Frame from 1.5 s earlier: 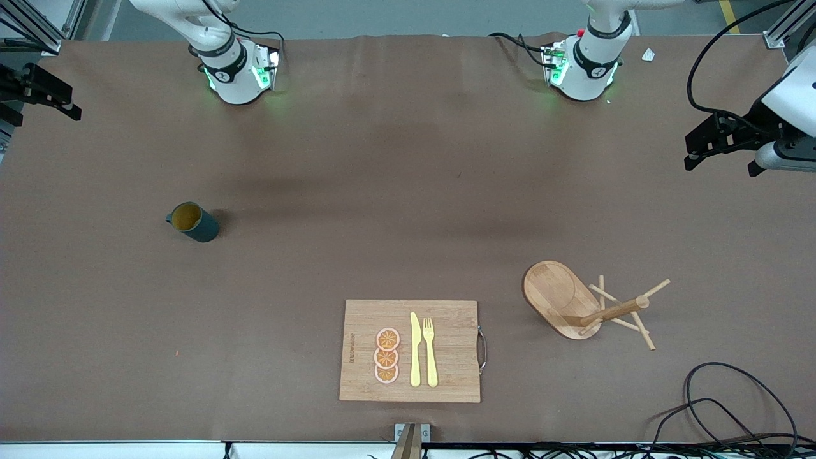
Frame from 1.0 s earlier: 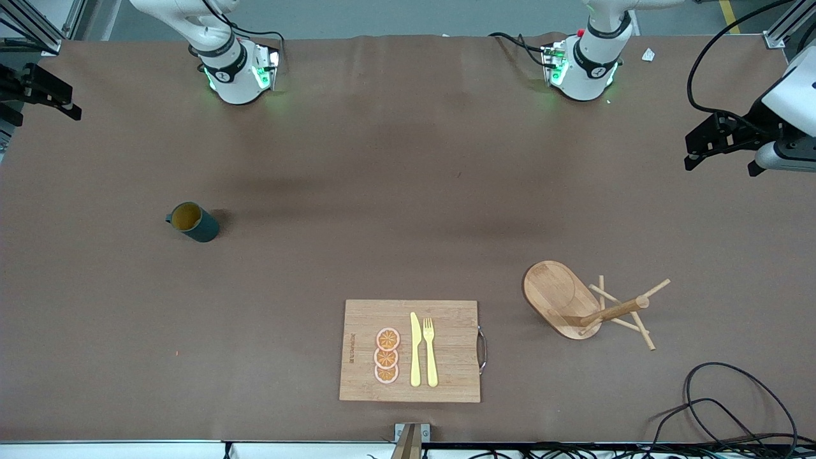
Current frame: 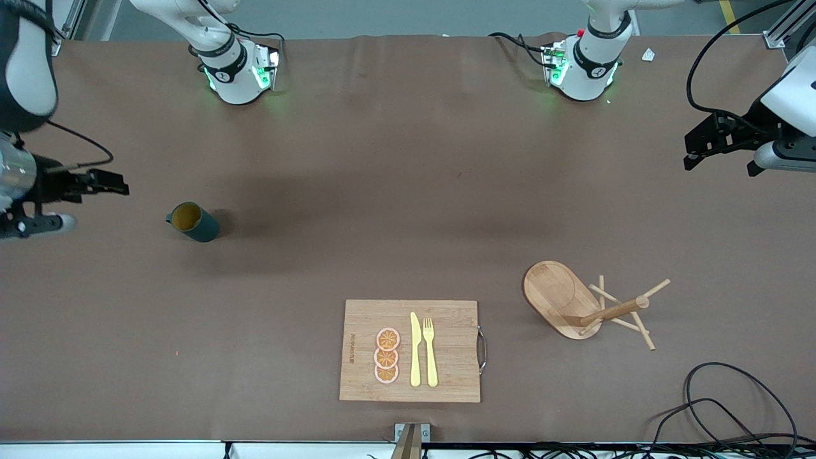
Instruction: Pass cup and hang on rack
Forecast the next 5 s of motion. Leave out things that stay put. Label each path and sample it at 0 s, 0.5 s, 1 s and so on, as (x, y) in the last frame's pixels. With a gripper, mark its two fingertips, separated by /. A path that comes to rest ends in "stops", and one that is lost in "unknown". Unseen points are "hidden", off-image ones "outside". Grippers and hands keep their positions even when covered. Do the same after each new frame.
dark teal mug: (194, 222) (194, 222) (194, 222) (197, 221) (202, 220) (208, 218) (260, 215) (315, 212) (367, 207) (410, 199) (432, 198)
robot's right gripper: (81, 199)/(125, 191) (106, 229)/(142, 215) (144, 239)/(173, 218) (160, 242)/(183, 220) (176, 233)/(180, 229) (191, 227)/(193, 226) (236, 221)/(237, 221) (296, 214)/(297, 214) (349, 206)/(350, 206) (396, 199)/(397, 199) (417, 198)/(419, 198)

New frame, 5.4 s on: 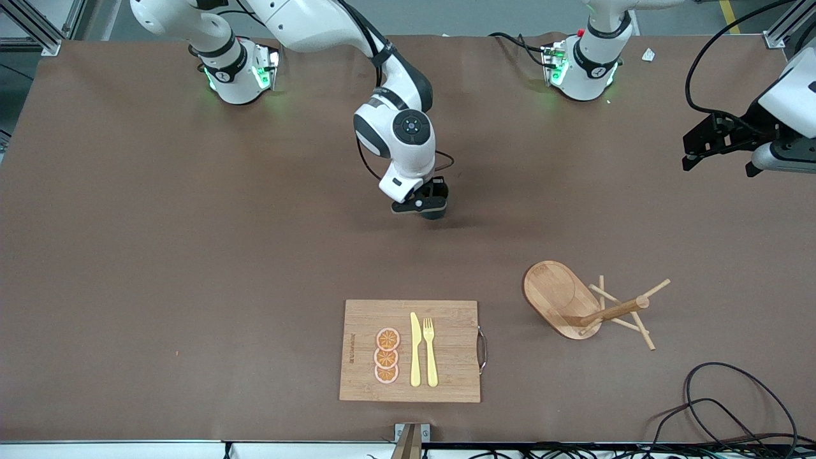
robot's left gripper: (686, 167)/(745, 172) (656, 171)/(711, 179) (614, 162)/(668, 167) (526, 141)/(578, 132) (447, 146)/(488, 125) (414, 156)/(448, 134) (399, 168)/(433, 150) (405, 190)/(433, 168) (407, 211)/(432, 188) (397, 204)/(422, 183) (399, 204)/(424, 183)
robot's right gripper: (409, 200)/(425, 198) (391, 192)/(426, 187) (308, 198)/(349, 195) (188, 220)/(232, 217) (98, 208)/(144, 206) (35, 201)/(84, 202) (56, 186)/(104, 186) (62, 181)/(110, 180) (51, 161)/(100, 161) (45, 149)/(95, 149) (32, 142)/(84, 141)

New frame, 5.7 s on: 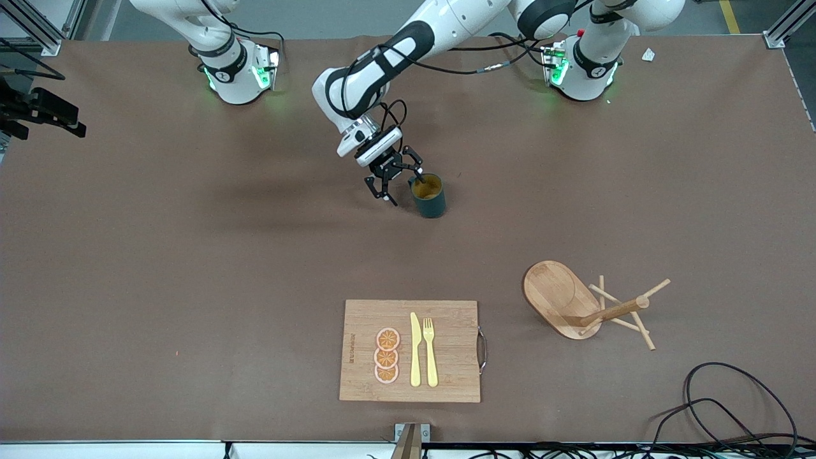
dark teal mug: (428, 195) (432, 198) (432, 198) (432, 198) (432, 200) (432, 204) (432, 206) (434, 209) (445, 212) (464, 218) (510, 239)
robot's left gripper: (397, 205)/(423, 184) (396, 201)/(422, 179) (399, 198)/(424, 176) (405, 201)/(428, 179) (410, 200)/(428, 183) (417, 196)/(422, 191) (416, 200)/(422, 194) (413, 199)/(420, 193) (429, 200)/(436, 193) (450, 204)/(456, 197) (516, 230)/(520, 222)

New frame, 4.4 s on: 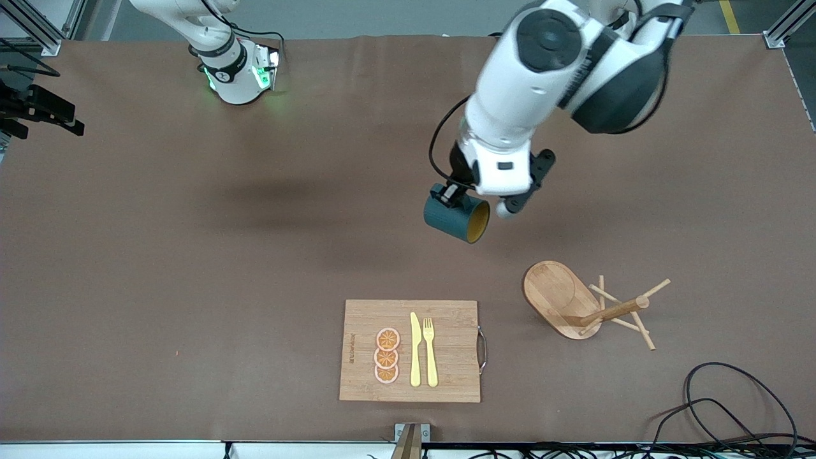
dark teal mug: (456, 214) (503, 236) (540, 246) (559, 254) (576, 263) (593, 273) (602, 280) (597, 287) (592, 293) stops
robot's left gripper: (446, 203)/(452, 196) (504, 227)/(509, 219) (552, 238)/(556, 230) (572, 247)/(575, 241) (589, 255)/(591, 249) (609, 266)/(610, 261) (621, 273)/(622, 268) (626, 281)/(625, 268) (652, 291)/(649, 263) (669, 259)/(685, 238) (675, 220)/(717, 212)

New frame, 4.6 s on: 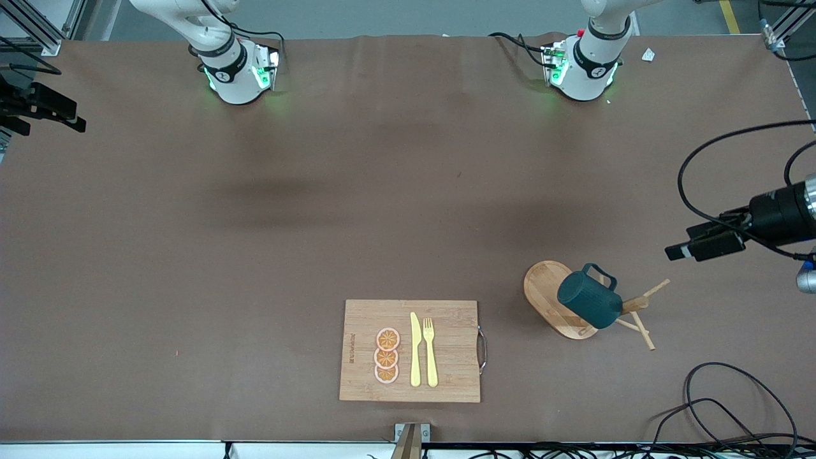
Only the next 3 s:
robot's left gripper: (669, 255)/(689, 235) (679, 218)/(722, 210) (695, 206)/(744, 201) (677, 187)/(731, 181) (673, 178)/(728, 171) (684, 166)/(738, 157) (698, 161)/(751, 156)

